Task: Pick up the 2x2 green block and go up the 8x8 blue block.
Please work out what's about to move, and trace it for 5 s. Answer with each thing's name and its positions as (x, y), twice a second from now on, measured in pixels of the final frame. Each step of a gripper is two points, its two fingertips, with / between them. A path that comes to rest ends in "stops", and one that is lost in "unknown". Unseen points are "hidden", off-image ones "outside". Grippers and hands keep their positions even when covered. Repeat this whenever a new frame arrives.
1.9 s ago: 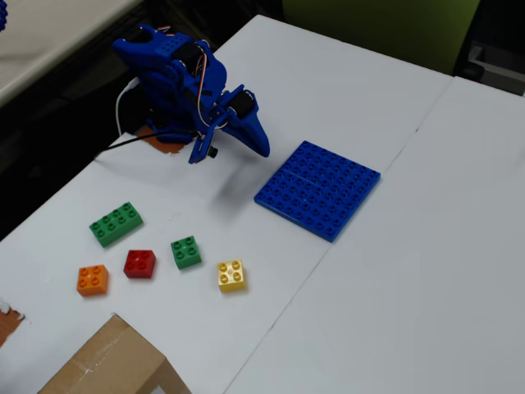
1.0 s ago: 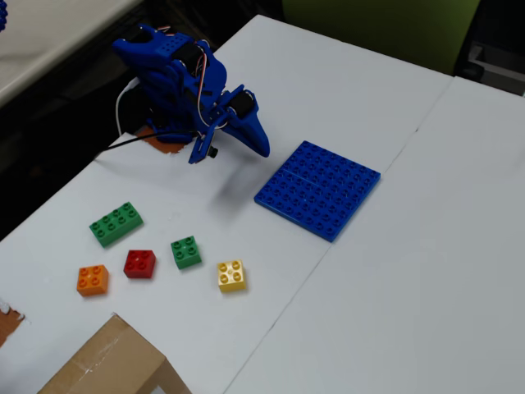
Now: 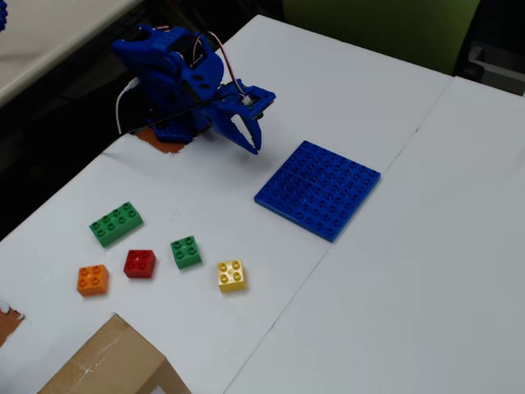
green 2x2 block: (186, 252) (186, 252) (186, 252) (186, 252) (186, 252) (186, 252) (186, 252) (186, 252) (185, 252) (182, 242) (191, 215)
blue robot gripper: (256, 154)/(259, 149) (240, 145)/(256, 132) (216, 148)/(242, 130) (185, 160)/(221, 139) (166, 186)/(213, 163) (163, 231)/(223, 209) (161, 246)/(213, 227) (162, 255)/(208, 239) (168, 257)/(203, 247) (171, 248)/(198, 240) (180, 224)/(206, 213)

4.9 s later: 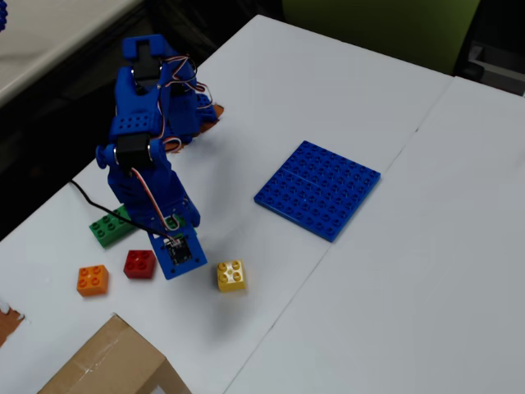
green 2x2 block: (180, 227) (232, 169) (283, 112) (315, 110) (322, 132) (321, 142) (315, 135) (310, 130) (307, 133) (304, 135) (303, 142)
blue robot gripper: (170, 235)/(197, 225) (223, 181)/(245, 166) (276, 127)/(293, 107) (309, 126)/(323, 104) (316, 147)/(331, 126) (315, 155)/(329, 135) (308, 149)/(324, 128) (302, 145)/(319, 123) (299, 148)/(315, 126) (296, 151)/(312, 129) (295, 157)/(311, 135)

